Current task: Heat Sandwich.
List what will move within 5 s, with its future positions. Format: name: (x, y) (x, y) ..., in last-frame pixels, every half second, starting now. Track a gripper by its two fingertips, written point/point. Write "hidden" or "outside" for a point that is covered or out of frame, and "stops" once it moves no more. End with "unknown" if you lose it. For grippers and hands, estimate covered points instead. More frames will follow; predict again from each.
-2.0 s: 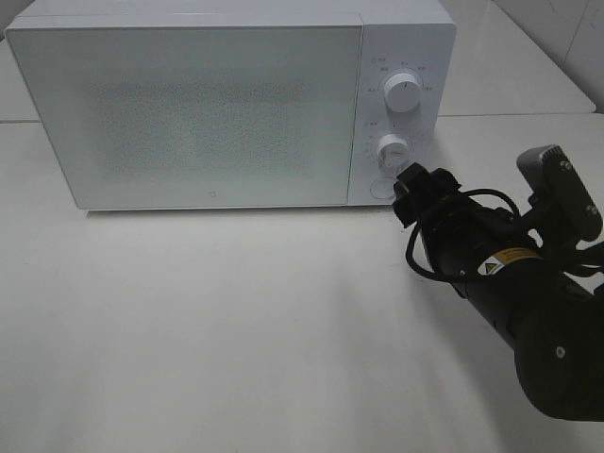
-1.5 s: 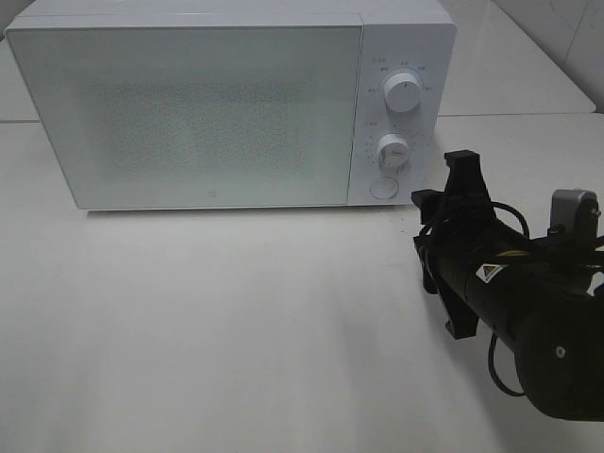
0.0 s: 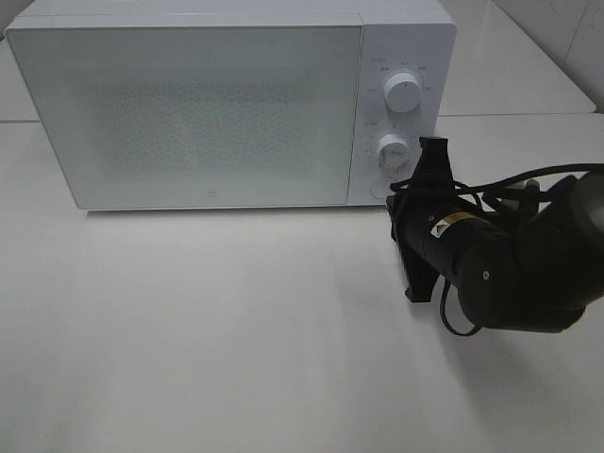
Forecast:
white microwave door: (196, 116) (196, 116) (196, 116) (196, 116) (187, 153) (130, 206) (119, 213) (109, 219) stops
right gripper: (388, 196)/(389, 203) (385, 184)/(386, 191) (381, 182)/(382, 189) (380, 185)/(381, 192) (379, 185)/(380, 192) (379, 185)/(380, 192) (376, 182)/(377, 189) (373, 184)/(374, 191) (372, 200)/(375, 206) (367, 218)/(371, 224) (373, 248)/(379, 254)

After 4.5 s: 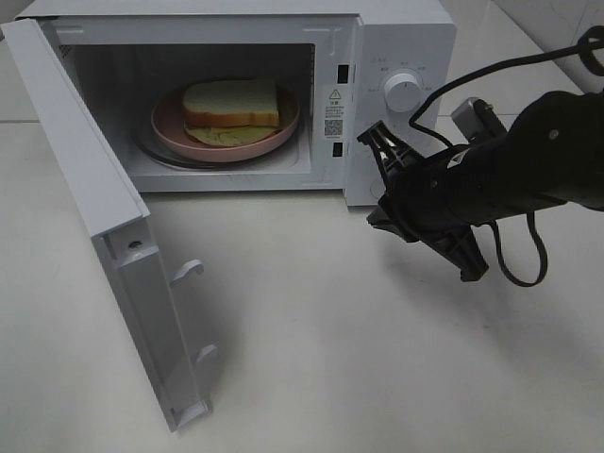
right gripper: (367, 218)/(371, 224) (373, 248)/(379, 254) (382, 258)/(392, 266) (393, 259)/(403, 274) (410, 260)/(414, 283) (435, 257)/(422, 293) (419, 220)/(402, 253) (360, 191)/(346, 221) (319, 176)/(307, 206) (283, 165)/(273, 195) (272, 159)/(263, 193)

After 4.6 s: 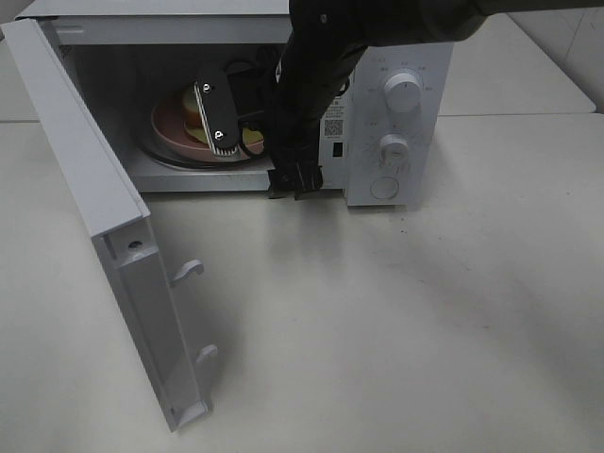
pink plate: (226, 123) (226, 123) (226, 123) (228, 119) (232, 113) (232, 118) (230, 122) (224, 126) (222, 135) (245, 156) (294, 179)
sandwich: (232, 112) (233, 112) (234, 112) (238, 110) (246, 108) (246, 112) (243, 115) (238, 118) (237, 128) (258, 149) (305, 169)
right gripper: (278, 163)/(269, 195) (270, 159)/(262, 192) (262, 154)/(254, 189) (257, 149)/(252, 178) (259, 147)/(256, 163) (261, 152)/(254, 168) (261, 155)/(255, 170) (263, 156)/(260, 169) (271, 165)/(268, 177) (304, 184)/(301, 197) (365, 205)/(362, 218)

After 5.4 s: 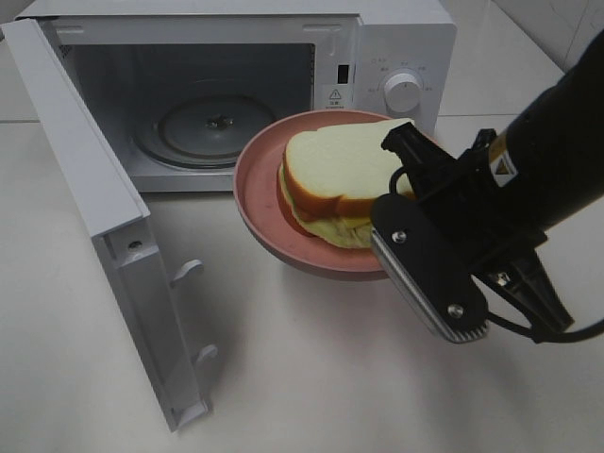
pink plate: (343, 194) (419, 215) (492, 233) (570, 231) (602, 230) (602, 245) (602, 249) (602, 257) (602, 271) (602, 278) (602, 278)
sandwich: (353, 183) (429, 203) (503, 221) (578, 218) (602, 210) hidden hidden hidden (602, 265) (602, 274) (602, 274)
right gripper: (422, 221)/(418, 235) (500, 241)/(498, 256) (574, 258)/(574, 273) (602, 259)/(602, 274) outside (599, 278)/(596, 292) (588, 266)/(579, 281) (579, 268)/(569, 282) (569, 280)/(558, 295) (560, 292)/(548, 306) (562, 290)/(547, 307)

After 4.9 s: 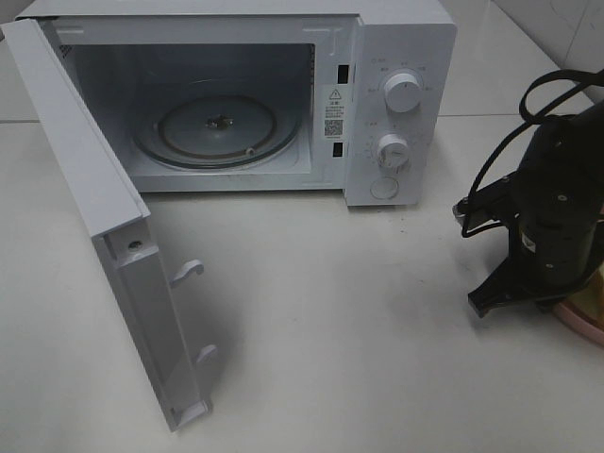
right gripper: (560, 292)/(548, 306) (570, 287)/(536, 314) (582, 281)/(516, 318) (595, 256)/(544, 293) (602, 232)/(591, 267) outside outside outside outside outside outside

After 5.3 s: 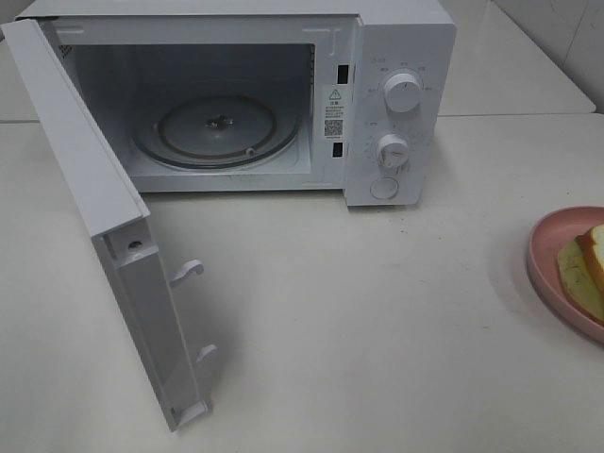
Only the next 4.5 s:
white microwave door: (109, 219) (109, 219) (109, 219) (109, 219) (109, 219) (109, 219) (109, 219) (141, 199) (176, 164) (192, 138)
left gripper: outside outside outside outside outside outside (24, 154)/(28, 167) (84, 162)/(89, 174) (163, 146)/(168, 157) (233, 116)/(238, 126)

